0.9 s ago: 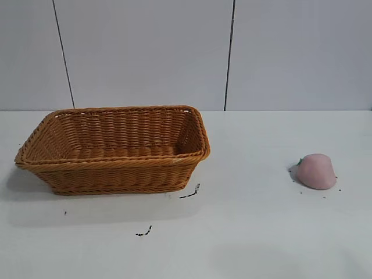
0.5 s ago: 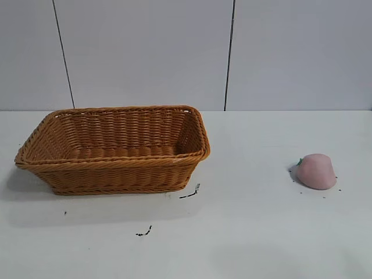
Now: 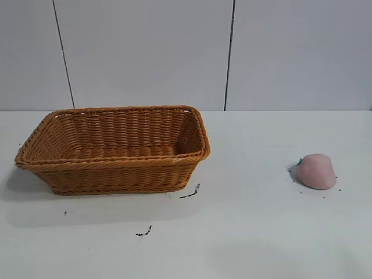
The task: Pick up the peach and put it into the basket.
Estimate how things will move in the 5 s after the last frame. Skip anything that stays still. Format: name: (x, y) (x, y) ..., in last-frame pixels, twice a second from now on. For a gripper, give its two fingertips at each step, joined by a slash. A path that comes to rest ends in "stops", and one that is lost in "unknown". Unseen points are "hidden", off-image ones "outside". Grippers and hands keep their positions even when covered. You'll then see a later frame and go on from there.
pink peach: (316, 171) (316, 171) (316, 171) (317, 171) (319, 171) (321, 169) (334, 130) (306, 38) (172, 51) (153, 103) (145, 142)
black gripper: outside outside (328, 109)/(371, 107) (323, 125)/(365, 122) (316, 152)/(352, 147) (310, 176)/(340, 168) (328, 134)/(350, 123) (297, 42)/(319, 27) (166, 58)/(187, 42) (141, 112)/(167, 98) (119, 130)/(157, 118)

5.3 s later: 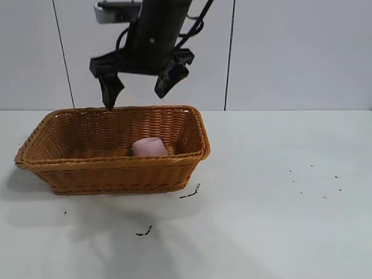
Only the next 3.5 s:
black gripper: (109, 109)/(160, 98) (194, 65)/(244, 63) (277, 57)/(328, 59) outside outside outside outside outside

